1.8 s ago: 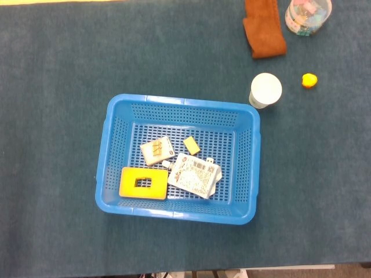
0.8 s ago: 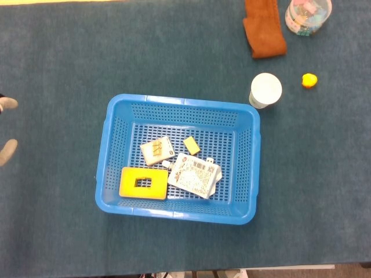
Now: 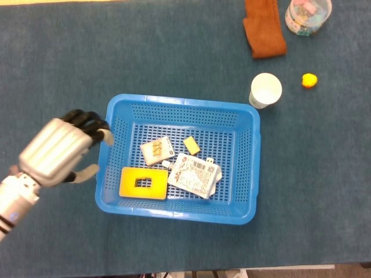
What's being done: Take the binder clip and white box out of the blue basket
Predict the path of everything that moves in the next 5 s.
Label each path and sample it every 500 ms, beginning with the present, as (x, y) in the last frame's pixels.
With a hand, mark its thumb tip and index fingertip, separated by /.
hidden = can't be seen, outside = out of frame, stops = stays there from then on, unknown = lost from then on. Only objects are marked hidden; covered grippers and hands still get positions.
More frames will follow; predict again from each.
yellow binder clip: (157, 149) (157, 149) (157, 149) (157, 149) hidden hidden hidden (159, 148) hidden hidden (150, 142)
five-fingered robot hand: (96, 168)/(110, 142) (117, 166)/(133, 143) (132, 164)/(147, 141) (147, 161)/(158, 134) (157, 160)/(167, 138) (157, 156)/(166, 133) (158, 154)/(168, 130) (155, 153)/(164, 129) (158, 153)/(165, 134) (159, 152)/(166, 136) (146, 147)/(159, 125)

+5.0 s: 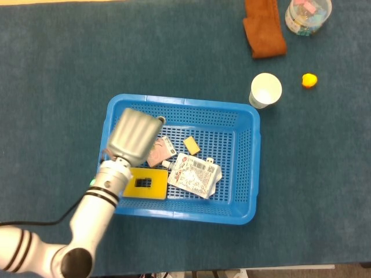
yellow binder clip: (150, 142) (108, 118) (73, 106) (66, 114) hidden (47, 125) stops
five-fingered robot hand: (146, 147)/(159, 125) (104, 128)/(110, 96) (69, 118)/(72, 83) (61, 124)/(64, 85) (79, 125)/(83, 92) (110, 147)/(119, 118) (129, 160)/(141, 130) (144, 168)/(158, 138) (147, 171)/(162, 136) (156, 168)/(170, 135) (163, 165)/(178, 130)

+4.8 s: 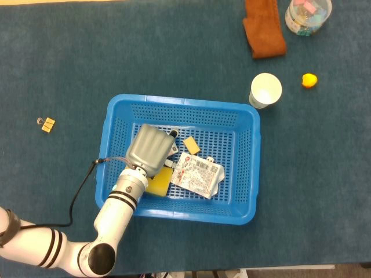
small white box: (161, 149) (162, 148) (161, 148) (161, 148) (162, 149) (161, 150) (161, 152) (161, 153) (159, 145) (153, 124) (116, 102)
five-fingered robot hand: (161, 166)/(174, 132) (165, 164)/(183, 128) (159, 163)/(178, 126) (160, 166)/(176, 131) (159, 166)/(175, 131) (159, 167)/(174, 133) (162, 169)/(176, 138) (165, 169)/(176, 143) (162, 160)/(173, 133) (150, 139)/(161, 107) (109, 119)/(118, 81)

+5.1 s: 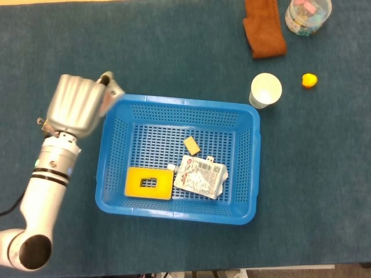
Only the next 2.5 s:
small white box: (107, 97) (77, 114) (98, 124) stops
five-fingered robot hand: (100, 115)/(108, 76) (72, 129)/(78, 90) (56, 129)/(59, 79) (22, 137)/(15, 85) (30, 145)/(19, 92) (35, 144)/(21, 90)

